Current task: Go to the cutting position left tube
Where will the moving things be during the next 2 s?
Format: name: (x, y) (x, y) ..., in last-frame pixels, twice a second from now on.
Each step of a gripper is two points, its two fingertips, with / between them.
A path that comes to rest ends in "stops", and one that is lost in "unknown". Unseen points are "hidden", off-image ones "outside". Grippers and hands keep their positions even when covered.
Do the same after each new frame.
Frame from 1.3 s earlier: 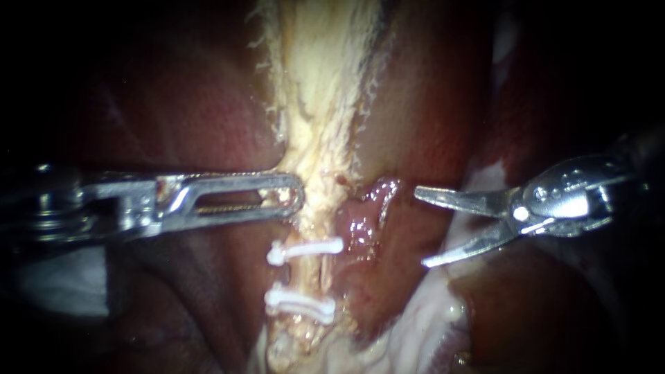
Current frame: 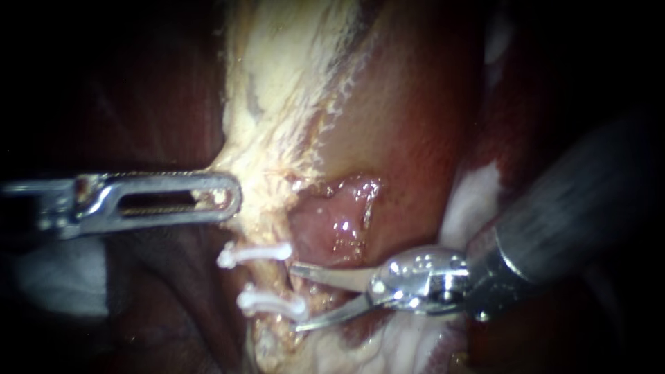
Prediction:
right gripper: (292, 268)/(295, 328) (286, 268)/(276, 325) (280, 269)/(258, 322) (270, 272)/(240, 324) (255, 279)/(224, 333)

